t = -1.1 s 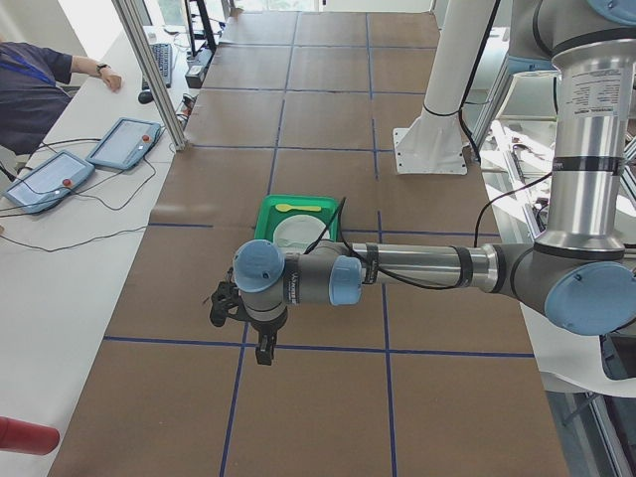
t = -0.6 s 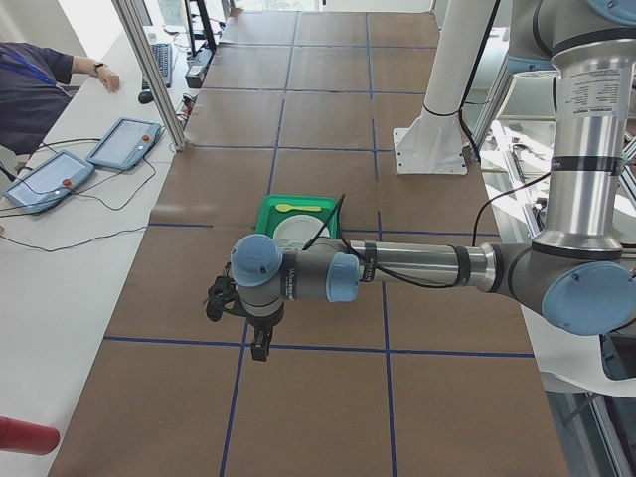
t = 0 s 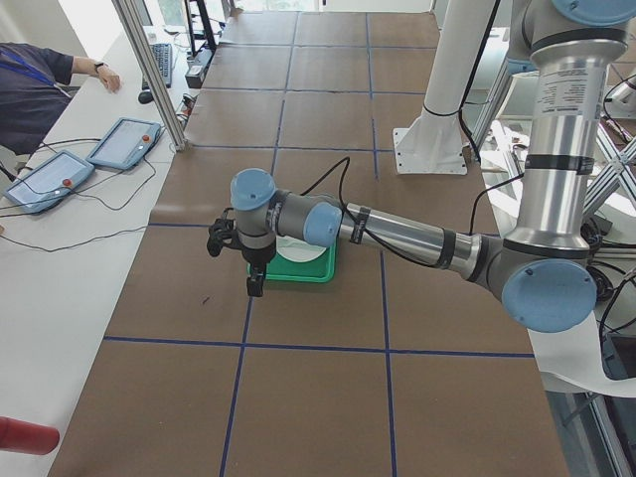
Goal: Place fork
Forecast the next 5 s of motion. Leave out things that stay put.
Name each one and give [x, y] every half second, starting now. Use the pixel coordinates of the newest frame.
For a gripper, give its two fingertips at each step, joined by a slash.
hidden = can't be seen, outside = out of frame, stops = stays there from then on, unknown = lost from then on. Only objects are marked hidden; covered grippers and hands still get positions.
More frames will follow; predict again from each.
pale plastic fork: [300, 243] [300, 243] [300, 243] [300, 243] [300, 243] [300, 243] [300, 244] [298, 247] [296, 251] [293, 256] [291, 261]
black robot gripper: [254, 296]/[256, 291] [265, 255]/[266, 250] [273, 251]/[274, 245] [281, 251]/[282, 245] [289, 251]/[290, 245] [292, 249]/[293, 245] [293, 248]/[294, 245] [291, 251]/[292, 248] [290, 254]/[291, 251] [287, 259]/[288, 256] [285, 264]/[286, 261]

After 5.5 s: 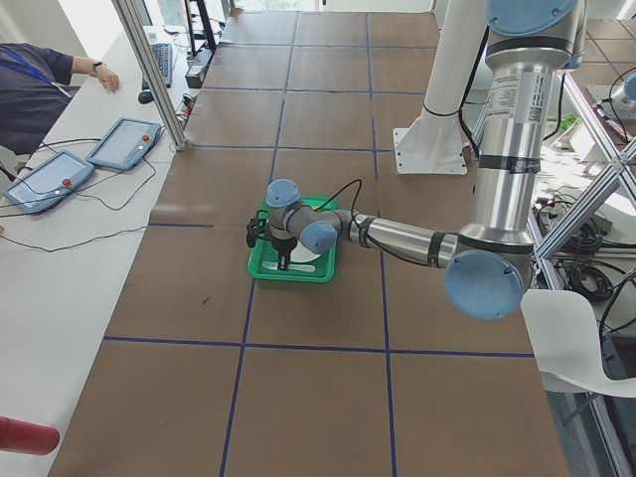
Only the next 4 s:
black robot gripper: [282, 269]/[283, 266] [282, 269]/[283, 266] [281, 266]/[282, 262] [279, 262]/[280, 257] [277, 257]/[278, 252] [249, 262]/[251, 257] [248, 290]/[251, 285] [257, 325]/[260, 318] [266, 359]/[269, 352]

